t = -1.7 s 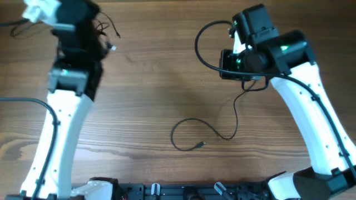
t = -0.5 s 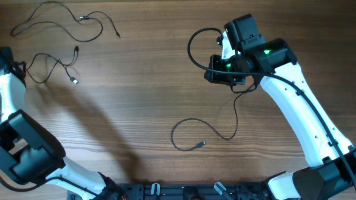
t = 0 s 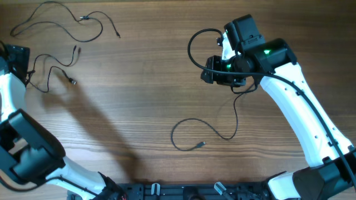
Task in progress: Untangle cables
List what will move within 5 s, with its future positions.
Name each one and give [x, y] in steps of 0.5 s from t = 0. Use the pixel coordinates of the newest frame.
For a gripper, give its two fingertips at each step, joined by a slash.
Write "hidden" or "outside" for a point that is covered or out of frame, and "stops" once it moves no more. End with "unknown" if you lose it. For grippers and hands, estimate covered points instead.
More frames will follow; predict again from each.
thin black USB cable: [49, 69] [49, 70] [49, 71] [49, 72] [46, 73] [46, 72] [43, 72] stops
thick black USB cable: [220, 109] [220, 109] [220, 109] [220, 109] [220, 109] [220, 109] [220, 109] [220, 109] [220, 109] [219, 96] [190, 85]
robot's left gripper: [19, 79]/[22, 52] [9, 90]/[10, 76] [14, 87]/[18, 61] [9, 72]/[13, 44] [21, 102]/[21, 85] [3, 60]/[3, 53] [30, 58]/[29, 31] [169, 86]/[191, 79] [225, 118]/[247, 121] [243, 122]/[243, 122] [177, 39]/[177, 39]
robot's right gripper: [203, 76]/[217, 79] [203, 79]/[218, 82] [204, 80]/[219, 83] [199, 88]/[215, 91] [199, 89]/[216, 92] [198, 88]/[216, 92] [217, 90]/[245, 97] [263, 84]/[292, 98] [297, 83]/[321, 107] [294, 87]/[318, 111] [294, 88]/[318, 111]

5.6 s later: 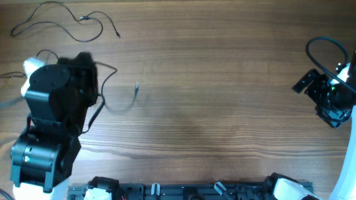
thick black USB cable: [106, 91] [50, 108] [39, 122] [36, 121] [34, 125] [32, 129] [31, 126] [32, 121] stops
robot's left gripper: [89, 54]/[89, 54] [3, 87]/[3, 87] outside outside/[7, 86] outside outside [0, 95]/[0, 95] [4, 120]/[3, 93] [22, 94]/[20, 63] [61, 111]/[61, 111] [66, 115]/[66, 115]
robot's right gripper: [294, 88]/[318, 112] [294, 88]/[318, 112] [294, 87]/[318, 112] [294, 86]/[316, 112] [293, 86]/[316, 111] [292, 89]/[316, 113] [292, 90]/[316, 114] [292, 91]/[316, 115] [282, 91]/[306, 113] [280, 95]/[304, 115] [280, 94]/[305, 113]

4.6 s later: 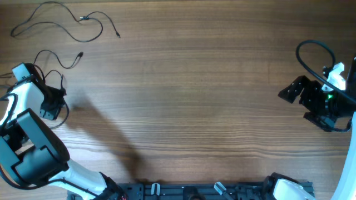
robot's left gripper: [60, 109]/[60, 109] [68, 120]/[68, 120] [63, 135]/[63, 135] [74, 116]/[79, 89] [111, 135]/[127, 126] [128, 172]/[152, 182] [95, 148]/[123, 141] stops
robot's right gripper: [280, 95]/[304, 115] [280, 94]/[305, 113] [279, 95]/[304, 114] [271, 96]/[294, 111] [276, 104]/[302, 113] [281, 96]/[308, 104] [278, 102]/[303, 112] [256, 131]/[282, 133] [270, 118]/[301, 126] [261, 108]/[291, 111] [246, 107]/[273, 100]

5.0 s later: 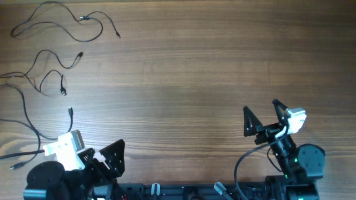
robot's left gripper: [95, 148]/[123, 141] [95, 148]/[123, 141] [95, 148]/[123, 141] [95, 148]/[123, 141] [95, 148]/[123, 141] [94, 144]/[122, 137] [106, 107]/[133, 111] [99, 103]/[128, 106] [96, 101]/[125, 102] [94, 106]/[124, 107] [90, 107]/[120, 106]
robot's right gripper: [246, 107]/[273, 100] [248, 104]/[277, 96] [252, 104]/[283, 100] stops

